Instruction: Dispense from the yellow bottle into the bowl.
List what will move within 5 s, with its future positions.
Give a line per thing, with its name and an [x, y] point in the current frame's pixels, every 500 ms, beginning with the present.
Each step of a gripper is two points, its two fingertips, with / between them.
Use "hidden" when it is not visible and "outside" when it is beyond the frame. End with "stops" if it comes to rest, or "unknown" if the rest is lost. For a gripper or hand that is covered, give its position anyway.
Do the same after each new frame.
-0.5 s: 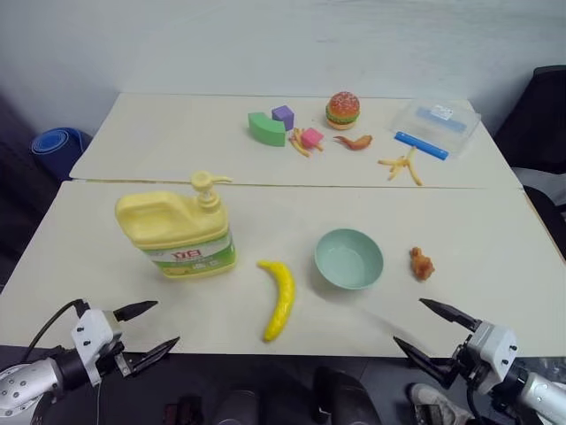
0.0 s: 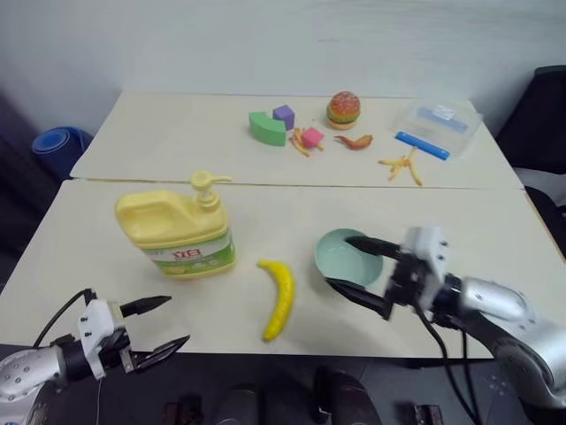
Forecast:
yellow banana: [282, 297] [283, 294] [283, 291] [325, 285] [385, 278] [446, 271] [481, 266] [476, 263] hidden hidden hidden
green bowl: [348, 259] [348, 259] [348, 259] [349, 258] [350, 258] [351, 258] [348, 256] [334, 247] [282, 189] [243, 189] [240, 189]
left gripper: [172, 297]/[190, 336] [177, 292]/[196, 331] [183, 287]/[202, 327] [191, 287]/[210, 326] [195, 281]/[214, 320] [199, 276]/[219, 314] [197, 270]/[219, 306] [178, 260]/[202, 293] [120, 134]/[126, 138] [189, 143]/[194, 147] [205, 155]/[209, 159]
right gripper: [344, 239]/[325, 279] [318, 250]/[304, 281] [293, 260]/[284, 283] [312, 259]/[304, 279] [328, 258]/[319, 284] [343, 256]/[335, 289] [342, 259]/[334, 291] [324, 263]/[318, 275] [282, 213]/[275, 226] [251, 215]/[249, 230] [248, 214]/[245, 229]

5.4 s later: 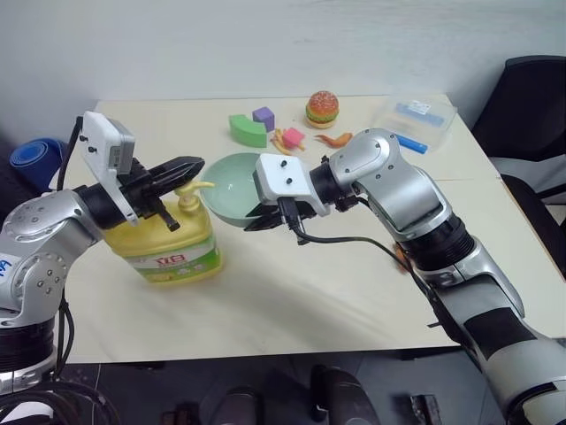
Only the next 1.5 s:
green bowl: [237, 189] [254, 197] [321, 225] [364, 243]
left gripper: [202, 158]/[205, 162] [201, 155]/[204, 158] [206, 229]/[213, 242] [198, 285]/[210, 312]
right gripper: [246, 215]/[243, 230] [260, 224]/[256, 237] [312, 241]/[307, 265] [358, 251]/[349, 295]

